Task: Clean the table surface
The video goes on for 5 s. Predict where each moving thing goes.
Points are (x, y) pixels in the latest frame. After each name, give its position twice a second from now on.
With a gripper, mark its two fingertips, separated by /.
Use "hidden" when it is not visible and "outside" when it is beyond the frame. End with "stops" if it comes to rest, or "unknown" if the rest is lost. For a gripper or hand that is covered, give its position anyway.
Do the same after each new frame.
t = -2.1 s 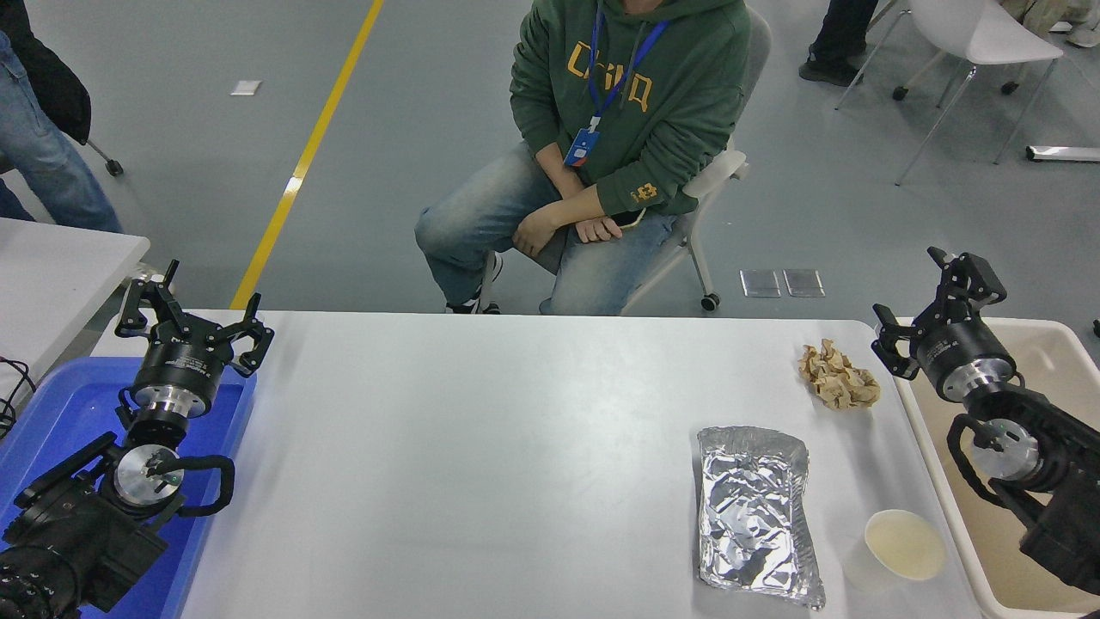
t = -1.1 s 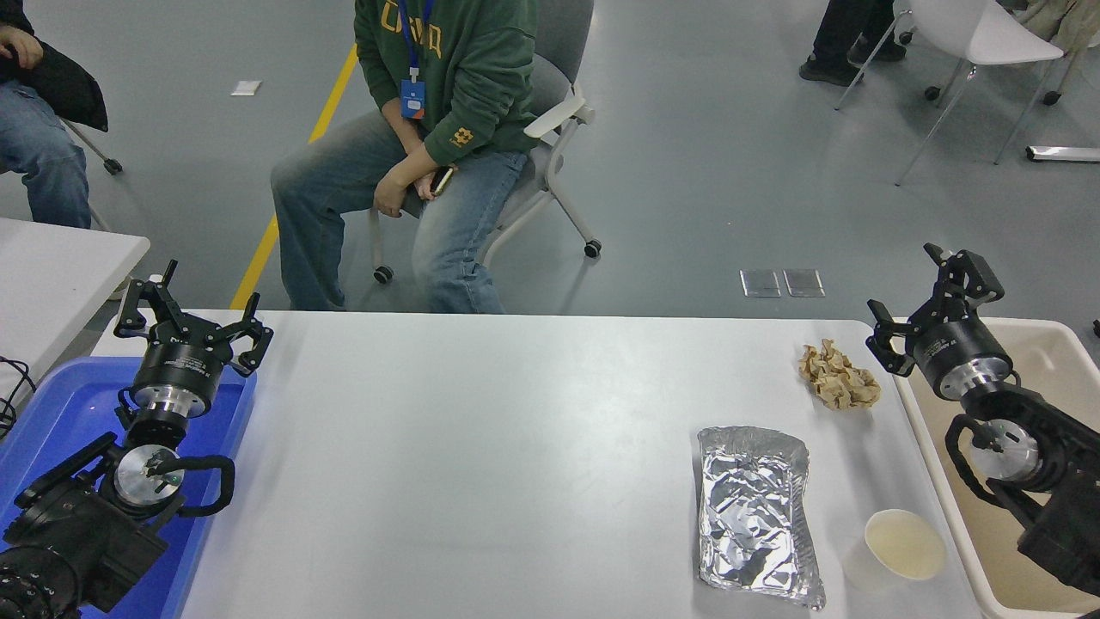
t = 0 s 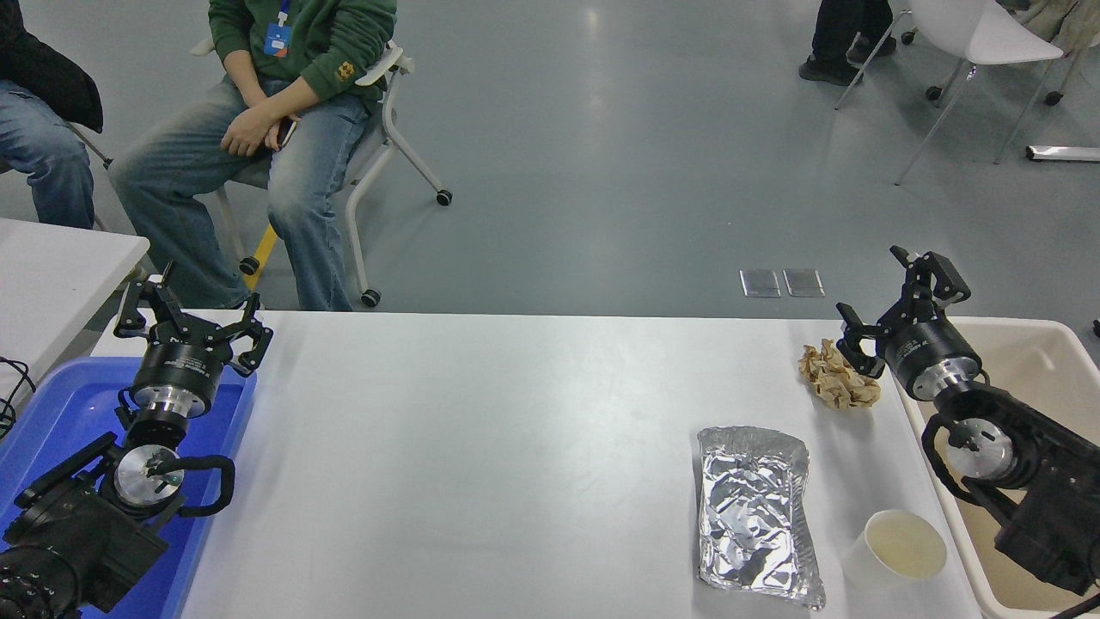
robot's right gripper: (900, 242)/(847, 293) (903, 241)/(854, 295) (895, 241)/(853, 302) (889, 280)/(870, 351) (905, 355)/(914, 427) (912, 438)/(958, 490) (935, 495)/(999, 529) (892, 502)/(954, 521) (891, 536)/(956, 549) (893, 541)/(957, 553) (896, 544)/(931, 549)

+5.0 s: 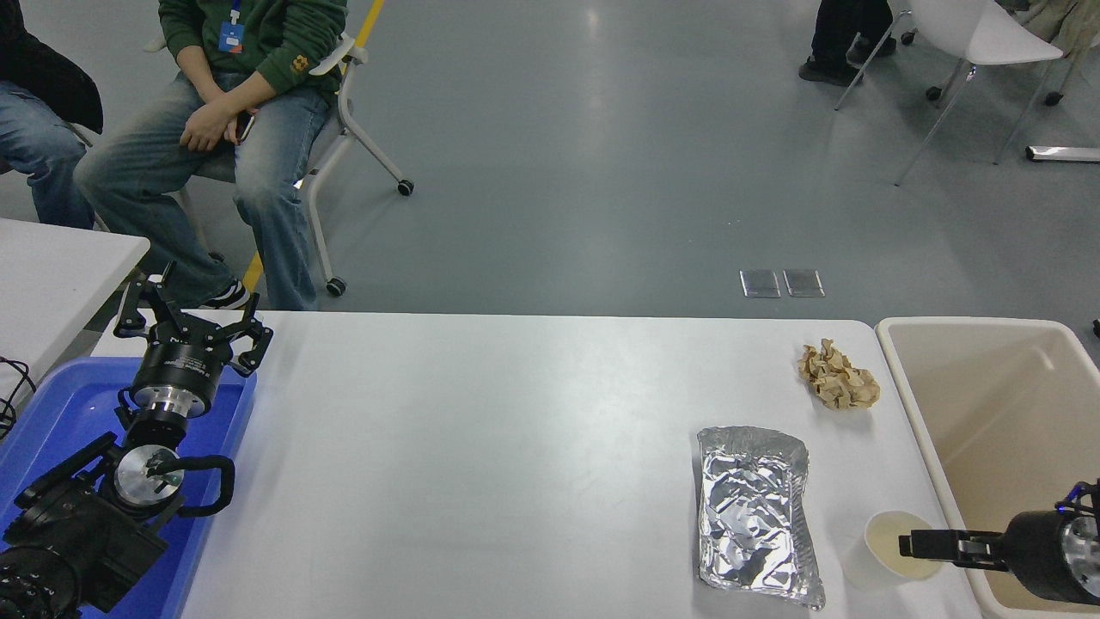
white paper cup: (892, 550) (905, 557) (903, 542) (918, 472) (951, 425) (994, 377) (1012, 360) (1019, 356) (1024, 382) (1050, 412) (1055, 427)
robot's right gripper: (895, 544)/(932, 549) (916, 556)/(916, 556) (912, 543)/(912, 543) (923, 479)/(923, 479) (960, 425)/(960, 425) (996, 382)/(996, 382) (1030, 360)/(1030, 360) (1035, 359)/(1035, 359) (1041, 386)/(1041, 386) (1070, 415)/(1070, 415) (1075, 431)/(1075, 431)

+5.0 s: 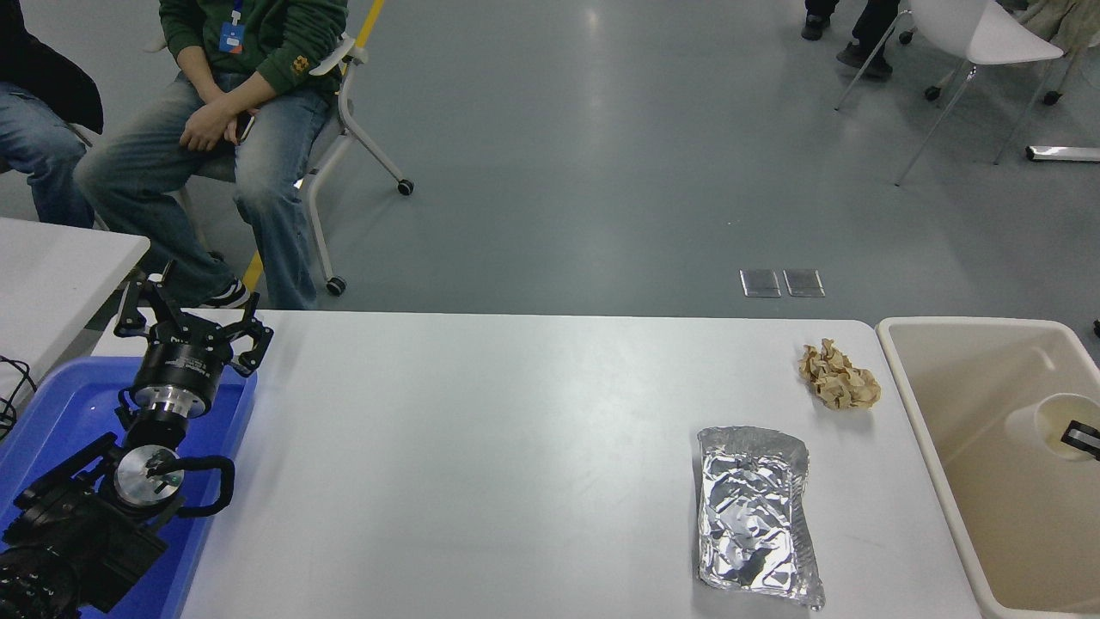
white paper cup: (1055, 426) (1057, 430) (1060, 432) (974, 514) hidden hidden hidden hidden hidden hidden hidden
robot's right gripper: (1075, 431)/(1075, 431) (1073, 435)/(1073, 435) (1062, 428)/outside (1062, 431)/outside (1067, 418)/outside (1069, 392)/outside (1034, 320)/(1061, 377) (960, 249)/(932, 311) (887, 250)/(845, 310) (900, 278)/(853, 332) (907, 301)/(862, 352)

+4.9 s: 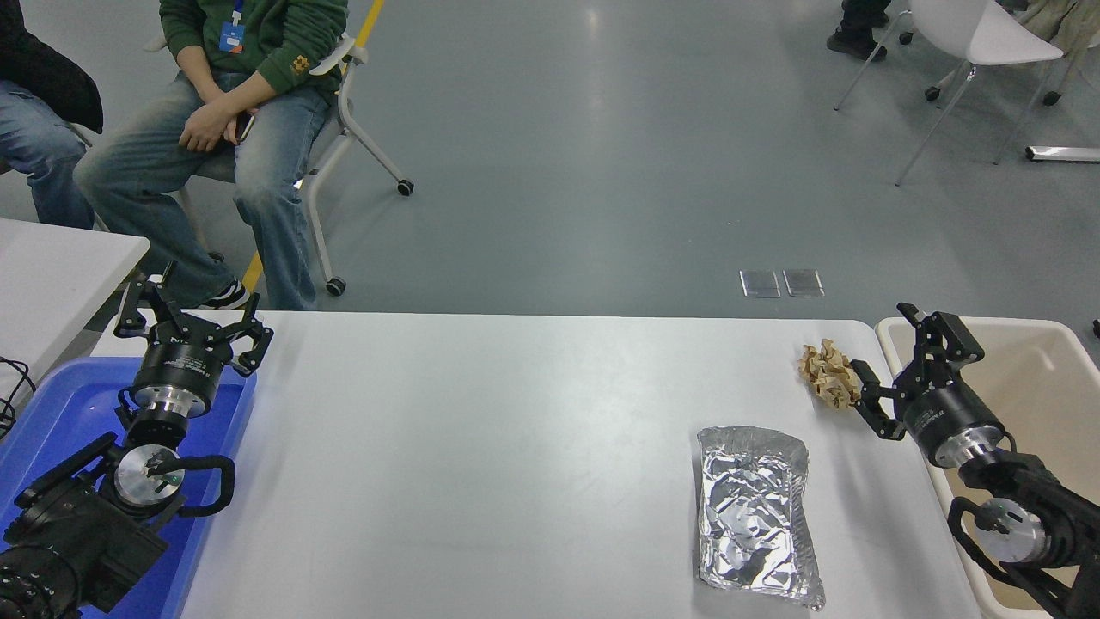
aluminum foil tray: (756, 514) (756, 514) (756, 514) (756, 514) (756, 514) (756, 514) (756, 514) (756, 513) (757, 510) (774, 506) (814, 486)
robot's right gripper: (906, 300)/(860, 350) (901, 303)/(858, 355) (863, 305)/(855, 368) (813, 382)/(848, 434) (796, 478)/(855, 512) (767, 492)/(828, 516) (761, 498)/(819, 512) (759, 500)/(775, 503) (779, 497)/(779, 497) (793, 496)/(793, 496) (834, 470)/(834, 470)

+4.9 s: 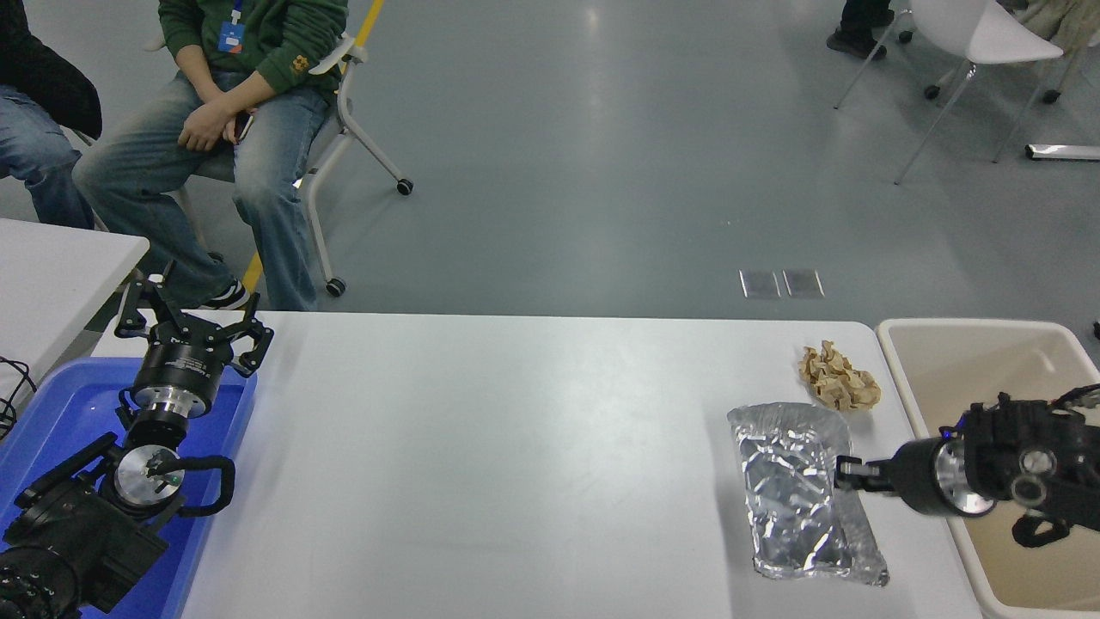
aluminum foil tray: (803, 493) (873, 442) (931, 407) (968, 398) (1006, 395) (1041, 409) (1057, 437) (1058, 446) (1050, 437) (988, 494) hidden
robot's right gripper: (825, 477)/(825, 477) (890, 426)/(890, 426) (955, 391)/(955, 391) (994, 385)/(994, 385) (1035, 382)/(1035, 382) (1072, 408)/(1072, 408) (1089, 435)/(1089, 435) outside (1092, 423)/(1092, 423) (1054, 411)/outside (1053, 407)/outside

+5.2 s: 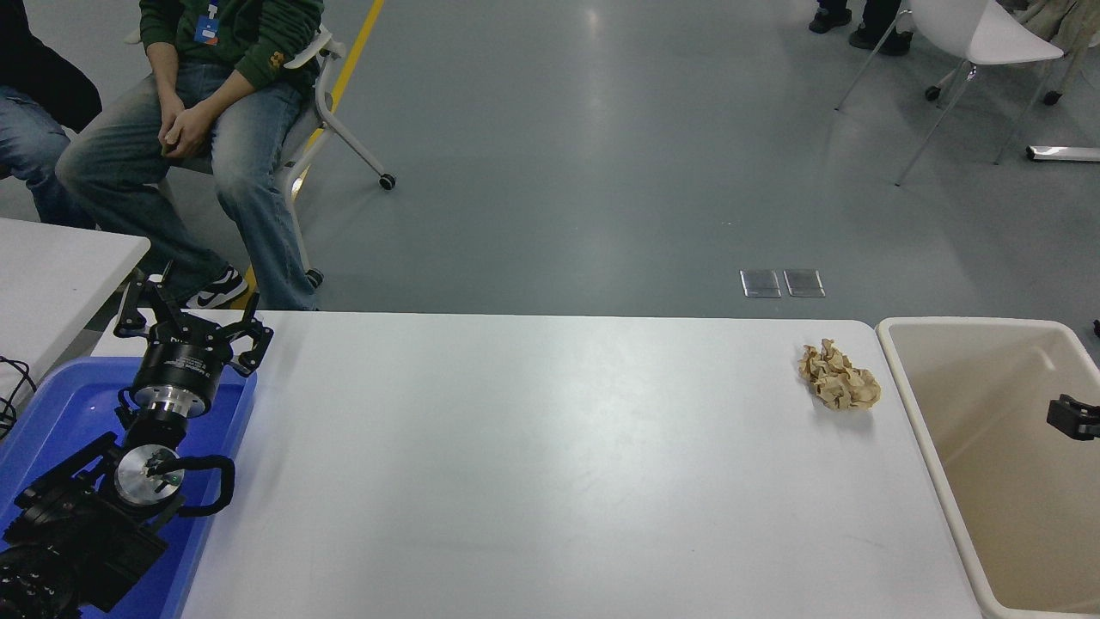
robot's right gripper: (1059, 400)/outside (1077, 384)/outside outside outside outside (1039, 250)/(989, 312) (953, 260)/(892, 312) (931, 268)/(869, 316) (925, 265)/(870, 319) (908, 264)/(881, 328) (866, 264)/(878, 323)

